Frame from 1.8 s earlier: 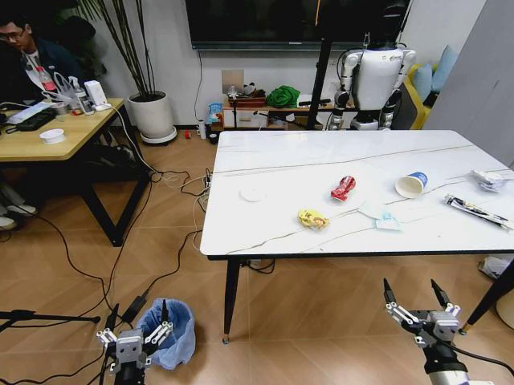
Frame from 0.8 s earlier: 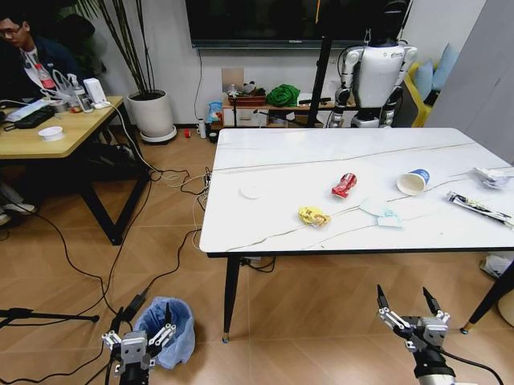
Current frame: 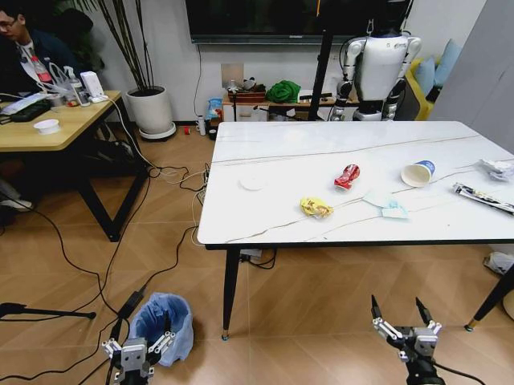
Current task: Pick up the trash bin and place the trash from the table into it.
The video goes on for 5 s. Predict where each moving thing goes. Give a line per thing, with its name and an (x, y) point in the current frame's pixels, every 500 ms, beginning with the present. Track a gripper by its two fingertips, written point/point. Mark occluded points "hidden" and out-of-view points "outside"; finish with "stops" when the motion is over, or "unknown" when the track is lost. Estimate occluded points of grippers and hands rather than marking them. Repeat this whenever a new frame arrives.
trash bin with blue liner: (161, 328) (160, 327) (158, 325) (156, 322) (155, 320) (153, 317) (152, 315) (149, 314) (148, 311) (146, 309) (144, 307)
crumpled yellow snack wrapper: (316, 207) (318, 202) (319, 196) (321, 190) (322, 184) (324, 177) (325, 170) (327, 162) (329, 155) (331, 148) (333, 140)
robot's left gripper: (123, 318)/(165, 313) (122, 323)/(163, 318) (121, 324)/(162, 319) (124, 326)/(164, 321) (125, 326)/(165, 321) (124, 326)/(165, 321) (122, 327)/(163, 323) (122, 329)/(163, 324) stops
robot's right gripper: (412, 298)/(375, 297) (407, 302)/(369, 303) (398, 302)/(362, 304) (398, 300)/(362, 303) (398, 300)/(361, 303) (398, 300)/(362, 302) (398, 300)/(362, 302) (394, 298)/(359, 300) stops

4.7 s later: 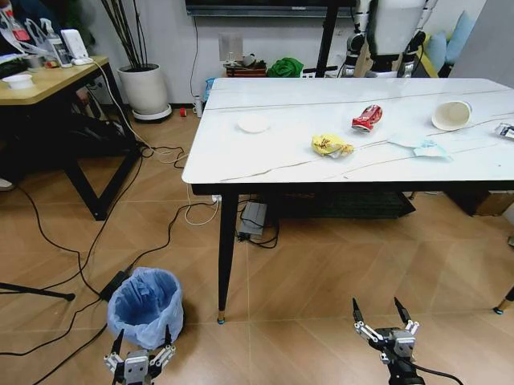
trash bin with blue liner: (145, 308) (144, 306) (142, 303) (141, 301) (141, 300) (141, 300) (141, 300) (141, 302) (143, 307) (141, 311) (180, 308)
crumpled yellow snack wrapper: (332, 145) (334, 136) (337, 128) (338, 122) stops
robot's left gripper: (125, 332)/(165, 327) (124, 333)/(164, 328) (125, 334)/(165, 329) (119, 337)/(160, 330) (73, 337)/(115, 321) (68, 318)/(105, 300) (90, 323)/(122, 308) (98, 316)/(125, 303) (105, 316)/(114, 311) (109, 316)/(109, 316) (138, 305)/(138, 305)
robot's right gripper: (391, 298)/(356, 301) (390, 299)/(355, 301) (390, 298)/(354, 301) (388, 298)/(353, 301) (380, 301)/(345, 303) (354, 319)/(320, 323) (354, 326)/(321, 331) (355, 325)/(322, 331) (356, 323)/(323, 328) (356, 321)/(323, 326) (362, 319)/(328, 324)

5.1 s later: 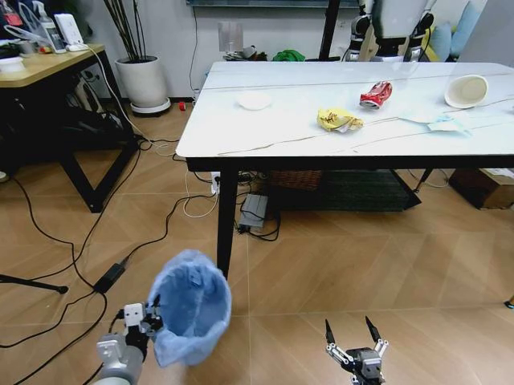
trash bin with blue liner: (190, 307) (206, 326) (234, 331) (241, 332) (244, 331) (246, 332) (247, 334) stops
crumpled yellow snack wrapper: (339, 120) (339, 120) (339, 120) (339, 120) (339, 120) (338, 121) (336, 130) (334, 139) (332, 147) (330, 155) (328, 163)
robot's left gripper: (153, 297)/(153, 297) (174, 308)/(174, 308) (203, 313)/(203, 313) (205, 307)/(205, 307) (205, 311)/(205, 311) (206, 314)/(207, 314) (208, 316)/(208, 316) (206, 318)/(206, 318) stops
robot's right gripper: (363, 318)/(329, 322) (363, 316)/(328, 321) (361, 316)/(326, 321) (361, 318)/(327, 325) (363, 320)/(329, 326) (364, 319)/(329, 325) (363, 319)/(328, 325) (366, 317)/(331, 323) (391, 312)/(355, 315) (425, 301)/(385, 304) (424, 298)/(384, 301)

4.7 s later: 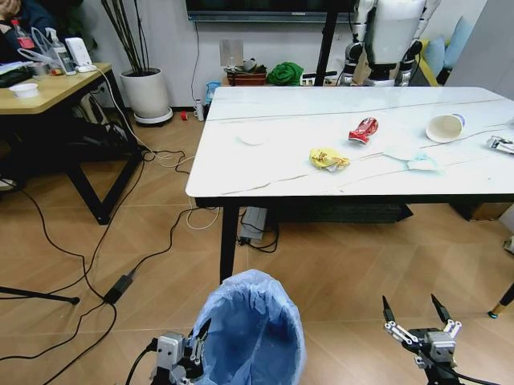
crumpled yellow snack wrapper: (328, 159) (327, 165) (325, 172) (323, 179) (322, 186) (320, 192) (319, 198) (317, 204) (316, 209) (315, 214) (313, 219)
robot's right gripper: (428, 295)/(387, 298) (424, 299)/(383, 301) (421, 299)/(381, 302) (421, 300)/(381, 303) (421, 300)/(381, 303) (420, 300)/(380, 303) (418, 301)/(378, 303) stops

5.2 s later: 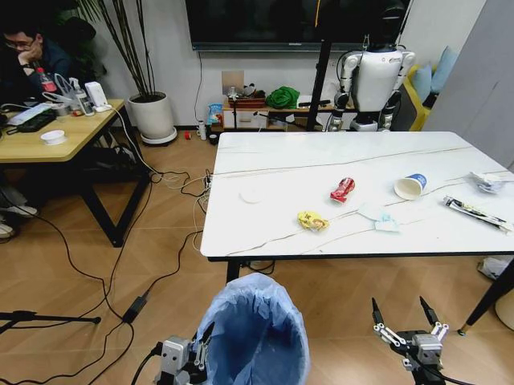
trash bin with blue liner: (253, 342) (254, 342) (251, 339) (248, 336) (245, 333) (248, 336) (248, 340) (240, 338) (233, 334) (226, 331) (226, 331)
robot's left gripper: (210, 325)/(210, 325) (211, 326)/(211, 326) (209, 323)/(209, 323) (204, 320)/(204, 320) (195, 306)/(195, 306) (212, 319)/(212, 319) (204, 325)/(204, 325) (195, 325)/(195, 325) (187, 324)/(187, 324) stops
robot's right gripper: (416, 298)/(376, 300) (416, 298)/(375, 301) (415, 298)/(374, 301) (411, 301)/(372, 303) (418, 294)/(377, 297) (398, 259)/(360, 269) (368, 233)/(338, 248) (344, 228)/(318, 240) (317, 221)/(293, 234) (317, 223)/(294, 234) (317, 225)/(304, 232)

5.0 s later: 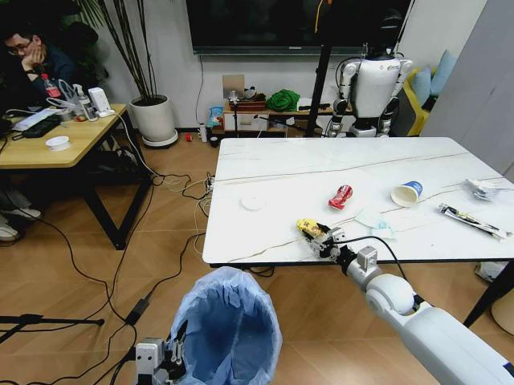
trash bin with blue liner: (226, 331) (225, 330) (238, 329) (252, 326) (255, 326) (250, 326) (233, 328) (216, 329) (214, 329) (213, 329) (209, 327)
crumpled yellow snack wrapper: (310, 229) (312, 230) (322, 210) (314, 211) (282, 278) (257, 322) (240, 334) (222, 346) (220, 347) (218, 348) (215, 345)
robot's left gripper: (183, 323)/(184, 323) (182, 321)/(182, 321) (188, 317)/(189, 317) (213, 318)/(213, 318) (215, 313)/(215, 313) (218, 316)/(218, 316) (207, 318)/(207, 318) (174, 321)/(174, 321) (167, 320)/(167, 319) (171, 323)/(171, 323) (165, 320)/(166, 320)
robot's right gripper: (317, 225)/(304, 232) (311, 235)/(311, 236) (327, 210)/(327, 210) (307, 220)/(307, 220) (270, 321)/(270, 322) (268, 318)/(267, 336) (283, 264)/(272, 304) (316, 213)/(292, 235) (296, 208)/(276, 229) (273, 195)/(255, 215) (259, 195)/(243, 215)

